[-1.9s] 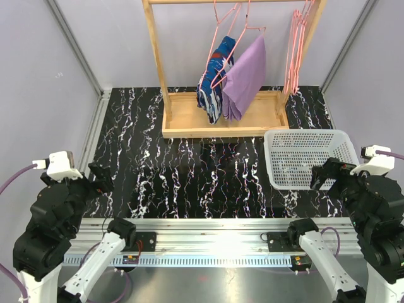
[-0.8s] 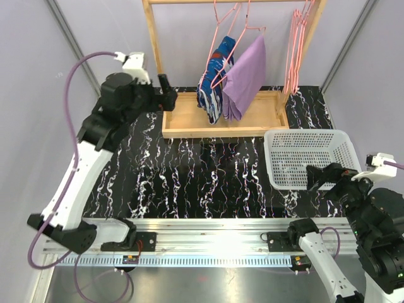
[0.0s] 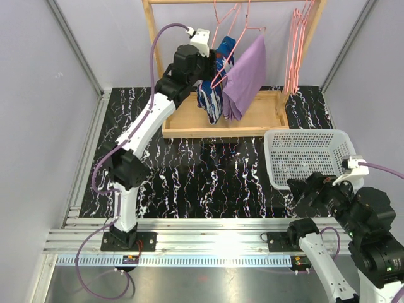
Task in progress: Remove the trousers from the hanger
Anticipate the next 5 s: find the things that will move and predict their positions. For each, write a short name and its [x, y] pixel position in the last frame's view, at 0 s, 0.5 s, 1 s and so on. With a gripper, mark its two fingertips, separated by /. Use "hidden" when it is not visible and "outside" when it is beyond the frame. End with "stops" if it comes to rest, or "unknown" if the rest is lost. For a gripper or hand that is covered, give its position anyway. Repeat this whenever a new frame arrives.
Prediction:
blue patterned trousers: [215, 81] [216, 81] [209, 84] [198, 82] [184, 91] [163, 131] [183, 144] [187, 143] [182, 141] [177, 139] [168, 130]
pink hanger: [219, 42] [221, 41] [212, 42] [197, 39] [174, 45] [151, 80] [168, 98] [174, 99] [165, 96] [153, 93] [140, 87]
pink hanger: [242, 49] [242, 49] [243, 51] [245, 51] [247, 51] [248, 51] [250, 52] stops
robot's left gripper: [204, 64]/[215, 66] [212, 64]/[212, 64] [207, 63]/[207, 63] [194, 52]/[194, 52] [171, 66]/[171, 66] [153, 114]/[154, 114] [176, 126]/[176, 126] [184, 124]/[184, 124] [177, 122]/[177, 122] [168, 119]/[168, 119] [160, 111]/[160, 111]
robot's right gripper: [289, 179]/[312, 178] [283, 182]/[305, 180] [283, 184]/[304, 181] [280, 186]/[301, 182] [274, 188]/[290, 174] [241, 144]/[251, 135] [192, 175]/[209, 156] [184, 165]/[204, 148] [182, 163]/[201, 147] [179, 177]/[200, 159] [175, 186]/[195, 168]

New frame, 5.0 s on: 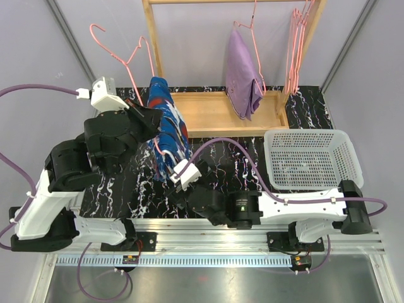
blue patterned trousers: [168, 129] [169, 129] [175, 131] [184, 135] [185, 136] [191, 139] [186, 138] [196, 127] [271, 119] [296, 138] [293, 151]
pink hanger: [139, 86] [138, 86] [143, 88] [149, 89] [155, 88] [163, 93] [160, 104] [163, 107] [151, 124] [143, 129] [144, 129]
robot's left gripper: [160, 110]/[160, 110] [158, 108]/[158, 108] [167, 112]/[167, 112] [170, 113]/[170, 113] [177, 110]/[177, 110] [180, 120]/[180, 120] [170, 132]/[170, 132] [169, 136]/[169, 136] [161, 149]/[161, 149] [149, 153]/[149, 153] [150, 154]/[150, 154]
robot's right gripper: [175, 186]/[195, 167] [177, 174]/[198, 158] [174, 155]/[198, 139] [177, 142]/[202, 123] [180, 138]/[188, 131] [187, 133]/[189, 131] [201, 119]/[203, 118] [215, 106]/[218, 105] [278, 73]/[282, 72] [324, 92]/[327, 91] [309, 122]/[312, 121]

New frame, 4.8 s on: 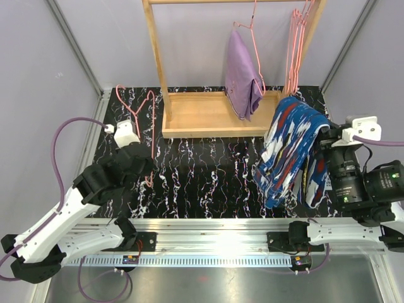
blue patterned trousers: [293, 153] [292, 149] [298, 153] [293, 152] [291, 149] [294, 141] [294, 136] [293, 140] [294, 147] [300, 152] [310, 154]
pink hanger: [142, 129] [147, 129] [152, 129] [158, 130] [165, 131] [169, 131] [171, 130] [172, 130] stops
robot's left gripper: [149, 154]/[149, 154] [153, 154]/[154, 154] [159, 154]/[159, 154] [162, 155]/[162, 155] [167, 156]/[167, 156] [170, 156]/[170, 156] [172, 155]/[172, 155] stops
robot's right gripper: [316, 116]/[319, 116] [310, 120]/[313, 120] [310, 113]/[313, 112] [314, 109]/[317, 109] [310, 117]/[312, 118] [316, 111]/[318, 111] [307, 109]/[309, 110] [307, 118]/[309, 119] [316, 131]/[318, 132] [323, 130]/[341, 145] [357, 132]/[371, 156]

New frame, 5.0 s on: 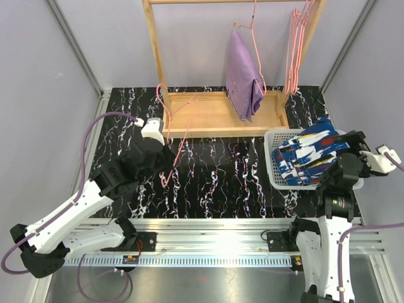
pink hanger: [174, 129] [174, 127] [173, 122] [168, 110] [165, 91] [172, 69] [176, 44] [179, 39] [183, 47] stops
robot's left gripper: [174, 156]/[174, 156] [173, 156]/[173, 156] [167, 151]/[167, 151] [163, 137]/[163, 137] [165, 122]/[165, 122] [176, 88]/[176, 88] [176, 67]/[176, 67] [177, 61]/[177, 61] [182, 70]/[185, 70] [179, 78]/[205, 79] [173, 107]/[199, 110]
robot's right gripper: [354, 132]/[369, 155] [326, 136]/[343, 153] [320, 147]/[332, 164] [322, 146]/[331, 165] [334, 121]/[346, 142] [312, 117]/[332, 128] [287, 144]/[307, 142] [283, 149]/[302, 143] [280, 145]/[299, 139] [281, 143]/[301, 138] [280, 127]/[299, 125]

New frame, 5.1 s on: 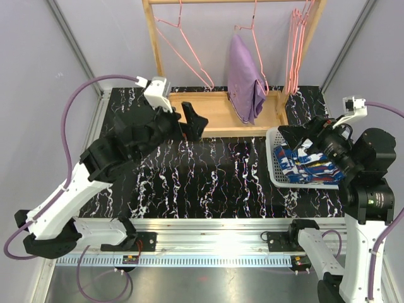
purple trousers: [246, 80] [244, 79] [243, 76] [242, 70] [242, 69] [250, 66] [248, 67] [244, 69] [236, 67] [229, 81] [230, 100]
pink hanger: [252, 52] [252, 51] [251, 50] [249, 46] [246, 44] [248, 42] [246, 42] [242, 42] [231, 36] [224, 47] [215, 63]
robot's left gripper: [181, 115]/[206, 119] [218, 113]/[246, 117] [246, 85]/[276, 88] [237, 66]/[258, 67] [235, 59]/[246, 60] [231, 59]/[241, 60] [236, 62]/[236, 62] [238, 61]/[238, 61] [229, 51]/[229, 51] [227, 65]/[227, 65] [216, 84]/[216, 84]
robot's right gripper: [280, 126]/[299, 125] [298, 139]/[317, 143] [294, 163]/[311, 166] [285, 173]/[300, 174] [284, 176]/[298, 175] [283, 176]/[298, 176] [283, 176]/[298, 176] [284, 176]/[299, 175] [284, 176]/[300, 176] [278, 176]/[298, 168] [251, 152]/[266, 145]

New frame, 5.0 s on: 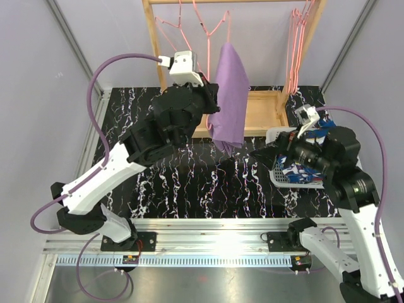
purple trousers: [230, 100] [211, 113] [233, 113] [229, 115] [227, 115] [229, 114] [226, 114] [226, 112] [222, 110] [217, 109] [212, 104]
pink hanger: [215, 63] [209, 68] [219, 70] [220, 70] [219, 71] [220, 71] [219, 71] [215, 69] [212, 65] [207, 64] [196, 58]
robot's left gripper: [216, 84]/[216, 84] [215, 90]/[215, 90] [225, 91]/[225, 91] [226, 92]/[226, 92] [226, 92]/[226, 92] [226, 92]/[226, 92] [226, 92]/[226, 92] [224, 90]/[224, 90] [221, 88]/[221, 88] [217, 85]/[217, 85] [207, 78]/[207, 77]
robot's right gripper: [251, 152]/[266, 145] [239, 152]/[256, 134] [229, 143]/[247, 126] [230, 130]/[250, 117] [227, 131]/[244, 118] [228, 136]/[246, 120] [233, 140]/[251, 125] [229, 129]/[246, 119] [222, 122]/[236, 109] [217, 128]/[232, 114] [218, 147]/[232, 134]

